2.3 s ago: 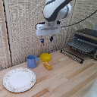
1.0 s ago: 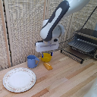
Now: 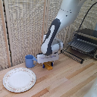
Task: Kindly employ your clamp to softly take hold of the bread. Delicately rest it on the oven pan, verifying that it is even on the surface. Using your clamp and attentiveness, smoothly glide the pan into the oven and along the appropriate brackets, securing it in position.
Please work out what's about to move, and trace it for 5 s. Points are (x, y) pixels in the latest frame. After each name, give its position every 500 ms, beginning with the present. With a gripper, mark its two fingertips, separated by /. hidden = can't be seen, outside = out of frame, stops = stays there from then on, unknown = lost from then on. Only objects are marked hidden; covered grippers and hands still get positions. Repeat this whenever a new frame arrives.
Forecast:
small golden bread loaf: (48, 66) (48, 66) (48, 64) (50, 54) (52, 47) (55, 42) (63, 40) (71, 40) (73, 40) (74, 38) (77, 38)
gripper: (53, 65)/(45, 67) (51, 66)/(46, 67) (51, 64)/(46, 65) (52, 53)/(47, 53) (55, 46)/(50, 46) (58, 42)/(53, 41) (67, 40)/(62, 39) (76, 41)/(71, 40) (77, 41)/(72, 40) (77, 38)/(73, 37) (79, 38)/(75, 37)

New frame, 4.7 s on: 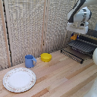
small golden bread loaf: (74, 37) (79, 39) (81, 42) (81, 44) stops
gripper: (78, 38)/(73, 37) (82, 39)/(77, 38) (85, 40)/(81, 39) (86, 40)/(80, 38) (87, 35)/(80, 33) (88, 31)/(81, 29) (87, 33)/(79, 32) (90, 33)/(80, 34) (88, 32)/(78, 34) (84, 27)/(75, 30) (83, 26)/(74, 28)

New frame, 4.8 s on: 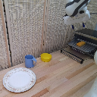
gripper: (84, 26)/(74, 28) (84, 25)/(75, 27) (86, 24)/(77, 29) (85, 26)/(77, 32) (82, 29)/(75, 35) (80, 32)/(75, 39) (78, 37)/(75, 44) (75, 42)/(73, 49) (75, 42)/(73, 49) (74, 46)/(73, 50) (73, 47)/(73, 49)

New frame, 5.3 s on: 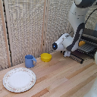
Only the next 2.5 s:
small golden bread loaf: (81, 43) (82, 42) (82, 42) (84, 42) (87, 41) (88, 41)
ridged metal oven pan: (82, 45) (83, 44) (84, 44) (86, 43) (88, 42) (89, 42)
gripper: (73, 46)/(73, 48) (75, 43)/(75, 45) (75, 43)/(75, 45) (78, 43)/(78, 44) (81, 42)/(81, 44) (82, 42)/(81, 43)

